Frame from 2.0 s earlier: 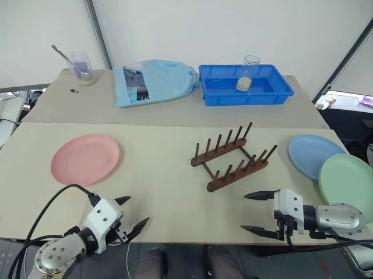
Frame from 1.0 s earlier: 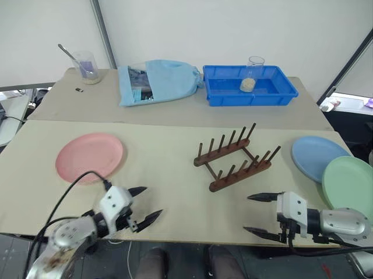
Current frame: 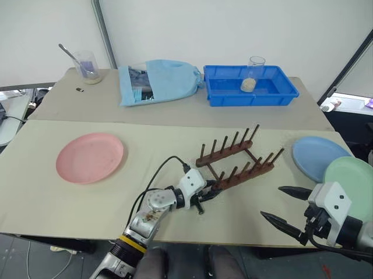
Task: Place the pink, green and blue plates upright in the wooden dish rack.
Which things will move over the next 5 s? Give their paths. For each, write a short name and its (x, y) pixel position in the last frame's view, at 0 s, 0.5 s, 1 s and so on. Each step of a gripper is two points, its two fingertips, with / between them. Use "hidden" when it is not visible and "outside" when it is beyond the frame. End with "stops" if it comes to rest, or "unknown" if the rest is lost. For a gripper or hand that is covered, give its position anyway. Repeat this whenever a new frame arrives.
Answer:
wooden dish rack: (238, 160) (240, 161) (242, 161) (243, 159) (243, 158) (242, 151) (240, 148) stops
pink plate: (89, 158) (89, 158) (89, 158) (89, 158) (89, 158) (89, 158) (89, 158) (89, 158) (92, 158) (95, 157) (133, 131)
left gripper: (217, 182)/(222, 189) (212, 177)/(214, 186) (212, 170)/(214, 184) (208, 166)/(211, 182) (211, 169)/(214, 178) (211, 164)/(214, 169) (209, 162)/(212, 168) (124, 142)/(150, 155) (81, 158)/(101, 159) (71, 171)/(80, 170) (103, 140)/(109, 140)
right gripper: (278, 188)/(260, 212) (279, 196)/(260, 219) (276, 202)/(258, 225) (272, 192)/(258, 210) (268, 181)/(261, 190) (263, 169)/(258, 174) (262, 167)/(257, 173) (236, 147)/(227, 171) (213, 145)/(207, 172) (199, 142)/(196, 170) (170, 131)/(168, 160)

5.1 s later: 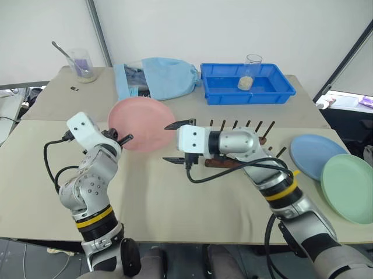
pink plate: (142, 124) (150, 116) (187, 98) (236, 76) (284, 65) (287, 96) (288, 122) (280, 130) stops
left gripper: (112, 131)/(117, 131) (117, 122)/(123, 122) (137, 123)/(143, 133) (163, 126)/(170, 147) (186, 128)/(194, 159) (192, 131)/(197, 164) (196, 134)/(200, 168) (200, 138)/(202, 172) (202, 145)/(202, 179) (208, 151)/(207, 186) (214, 156)/(212, 194)
right gripper: (164, 128)/(162, 158) (161, 137)/(163, 141) (194, 120)/(196, 123) (238, 96)/(240, 99) (284, 81)/(286, 84) (291, 102)/(293, 105) (295, 118)/(298, 121) (299, 118)/(302, 121) (324, 160)/(328, 163) (327, 172)/(324, 177) (329, 185)/(320, 192)

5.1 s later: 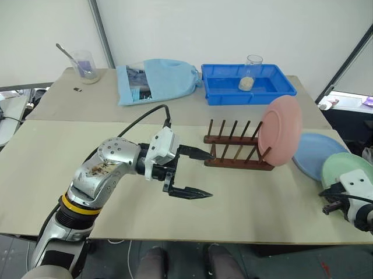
green plate: (353, 187) (357, 119) (316, 48) (254, 95) (256, 113) (253, 122) (252, 129) stops
blue plate: (322, 158) (322, 158) (322, 158) (322, 158) (322, 158) (322, 158) (322, 158) (322, 158) (325, 158) (340, 129) (364, 80)
left gripper: (215, 158)/(213, 195) (211, 157)/(206, 194) (197, 148)/(197, 182) (190, 147)/(191, 181) (192, 146)/(193, 181) (193, 145)/(194, 180) (195, 151)/(195, 185) (209, 155)/(208, 193) (224, 160)/(220, 201) (223, 159)/(220, 199) (212, 152)/(212, 191)
right gripper: (330, 187)/(319, 195) (334, 132)/(328, 138) (305, 66)/(305, 70) (256, 99)/(257, 102) (257, 113)/(259, 116) (255, 109)/(257, 112) (321, 96)/(300, 107) (334, 146)/(311, 165) (317, 164)/(305, 176) (325, 143)/(320, 149) (353, 104)/(349, 110)

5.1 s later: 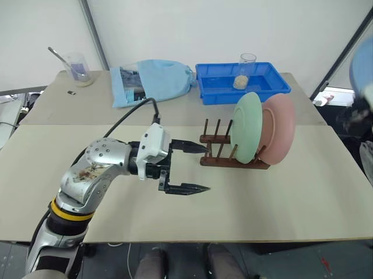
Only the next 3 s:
blue plate: (368, 70) (319, 52) (261, 82) (225, 105) (225, 114) (224, 124) (224, 127)
left gripper: (210, 151)/(210, 189) (191, 141)/(196, 175) (177, 136)/(185, 168) (169, 132)/(178, 162) (162, 135)/(171, 164) (154, 137)/(165, 165) (143, 147)/(153, 173)
right gripper: (358, 96)/(355, 102) (313, 70)/(310, 74) (259, 87)/(259, 90) (229, 100)/(229, 104) (247, 104)/(240, 117) (265, 109)/(251, 129) (280, 125)/(266, 152)

